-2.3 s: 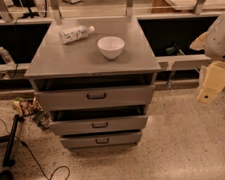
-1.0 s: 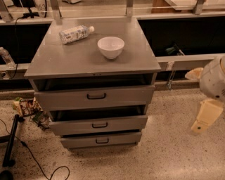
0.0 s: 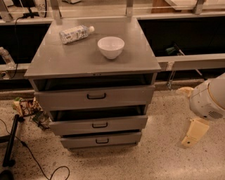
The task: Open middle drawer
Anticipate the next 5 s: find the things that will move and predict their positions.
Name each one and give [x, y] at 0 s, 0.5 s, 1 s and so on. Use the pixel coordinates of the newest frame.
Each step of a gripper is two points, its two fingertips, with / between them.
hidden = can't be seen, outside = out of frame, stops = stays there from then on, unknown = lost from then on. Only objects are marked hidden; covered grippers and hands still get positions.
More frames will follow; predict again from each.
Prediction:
robot gripper: [176, 91]/[183, 146] [158, 100]/[166, 151] [145, 106]/[154, 154] [134, 111]/[144, 156] [121, 116]/[132, 157] [112, 120]/[122, 157] [112, 117]/[120, 152] [113, 116]/[121, 149] [113, 114]/[121, 146] [112, 112]/[120, 143] [111, 110]/[119, 140]

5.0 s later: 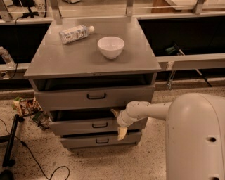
gray drawer with black handle: [99, 120] [99, 120] [99, 120] [99, 123] [99, 125] [99, 127] [99, 129] stops
robot gripper: [111, 110]/[119, 140] [111, 112]/[117, 136] [110, 115]/[115, 133] [113, 119]/[116, 133] [115, 123]/[117, 133] [118, 127]/[120, 134] [120, 130]/[122, 137] [120, 124]/[131, 150] [121, 126]/[129, 146] [121, 129]/[124, 136] [123, 126]/[125, 127]

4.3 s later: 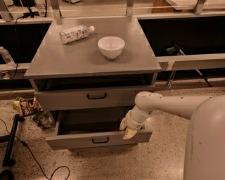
gray drawer with black handle: [99, 129] [99, 129] [99, 129] [99, 129] [99, 129] [99, 129] [99, 130] [99, 134] [99, 137] [100, 140] [100, 143]
robot gripper: [121, 129]/[124, 139] [123, 127]/[125, 130] [120, 126]/[121, 127] [114, 126]/[116, 128] [111, 126]/[112, 128] [109, 127]/[110, 129] [108, 131]/[110, 133] [109, 136]/[111, 138] [110, 142]/[111, 144] [111, 146]/[113, 148] [113, 148]/[115, 150]

